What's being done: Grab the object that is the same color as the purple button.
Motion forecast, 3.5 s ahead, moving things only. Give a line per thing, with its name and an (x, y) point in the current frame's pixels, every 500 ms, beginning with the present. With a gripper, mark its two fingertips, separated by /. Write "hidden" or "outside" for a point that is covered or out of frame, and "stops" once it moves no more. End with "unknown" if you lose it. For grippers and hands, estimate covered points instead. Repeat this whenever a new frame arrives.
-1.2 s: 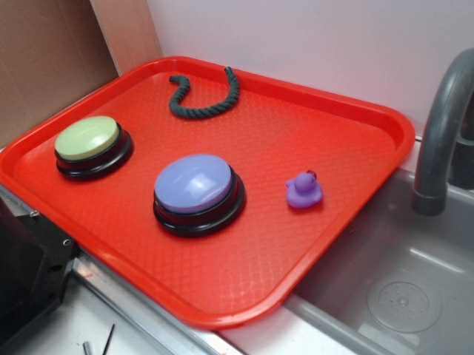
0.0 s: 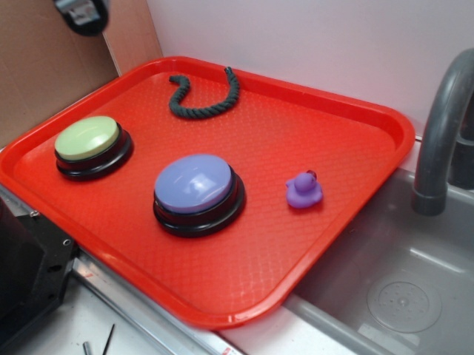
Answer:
purple rubber duck: (304, 191) (304, 191) (304, 191) (304, 191) (304, 191) (304, 191) (268, 127) (199, 32)
robot's right gripper: outside/(109, 34) (219, 42)/(206, 85) (278, 105)/(265, 148) (301, 156)/(290, 199) (309, 185)/(304, 224) (309, 190)/(306, 217) (269, 145)/(277, 171) (192, 35)/(219, 47)

